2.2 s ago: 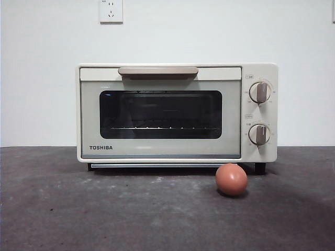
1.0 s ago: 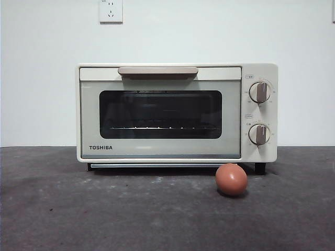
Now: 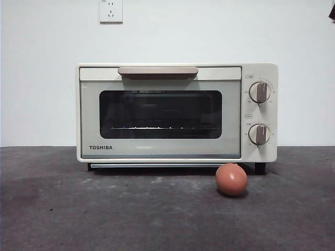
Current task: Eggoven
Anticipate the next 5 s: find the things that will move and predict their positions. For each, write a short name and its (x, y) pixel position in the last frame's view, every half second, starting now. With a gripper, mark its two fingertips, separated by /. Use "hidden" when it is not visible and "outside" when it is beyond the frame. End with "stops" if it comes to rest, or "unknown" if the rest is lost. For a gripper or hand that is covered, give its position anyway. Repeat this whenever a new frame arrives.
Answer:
brown egg: (231, 179) (231, 179) (231, 179) (232, 179) (237, 138) (267, 61) (306, 7) (320, 0) (321, 0) (309, 5) (249, 40)
oven door with glass window: (161, 112) (161, 112) (161, 112) (161, 112) (161, 112) (161, 112) (161, 112) (160, 112) (158, 132) (155, 173) (155, 172)
left gripper: outside outside outside outside (5, 10)/(8, 5) (55, 24)/(58, 20) (122, 50)/(125, 47) (154, 68)/(157, 65) (177, 81)/(181, 77) (174, 84)/(179, 79) (85, 16)/(90, 12)
right gripper: (330, 18)/(334, 46) (257, 81)/(291, 101) (217, 159)/(254, 167) (213, 185)/(248, 189) (218, 144)/(250, 149) (245, 66)/(275, 80) (281, 10)/(310, 27) (296, 0)/(325, 11) (296, 0)/(324, 9) (285, 5)/(311, 15) (227, 42)/(254, 58)

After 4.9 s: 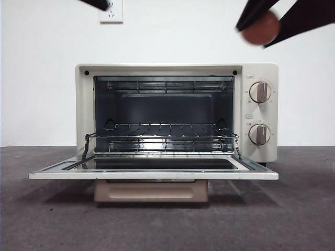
brown egg: (260, 27) (205, 90) (203, 120) (204, 122) (204, 123) (204, 123) (204, 123) (204, 123) (205, 122) (206, 120) (204, 113)
oven door with glass window: (155, 172) (155, 172) (155, 172) (155, 172) (155, 172) (155, 172) (155, 172) (155, 172) (156, 170) (158, 161) (159, 128)
left gripper: (105, 10)/(109, 7) (12, 38)/(17, 33) (1, 35)/(5, 30) (1, 35)/(5, 30) (2, 35)/(6, 31) (17, 54)/(22, 49) (34, 135)/(37, 130) (49, 174)/(52, 170) (58, 191)/(62, 185) (66, 181)/(69, 176) (85, 141)/(87, 136)
right gripper: (238, 29)/(264, 47) (187, 92)/(214, 101) (186, 124)/(214, 128) (189, 128)/(215, 133) (187, 121)/(217, 128) (203, 52)/(234, 65) outside outside outside outside outside

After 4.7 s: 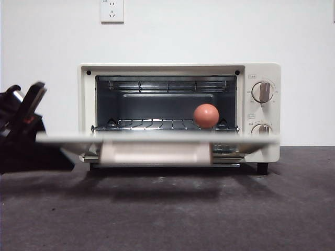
brown egg: (206, 116) (202, 112) (200, 117) stops
oven door with glass window: (158, 146) (160, 120) (161, 113) stops
left gripper: (72, 170)/(75, 165) (91, 127)/(92, 123) (94, 107)/(95, 103) (81, 84)/(83, 81) (47, 50)/(49, 45) outside outside outside outside outside outside

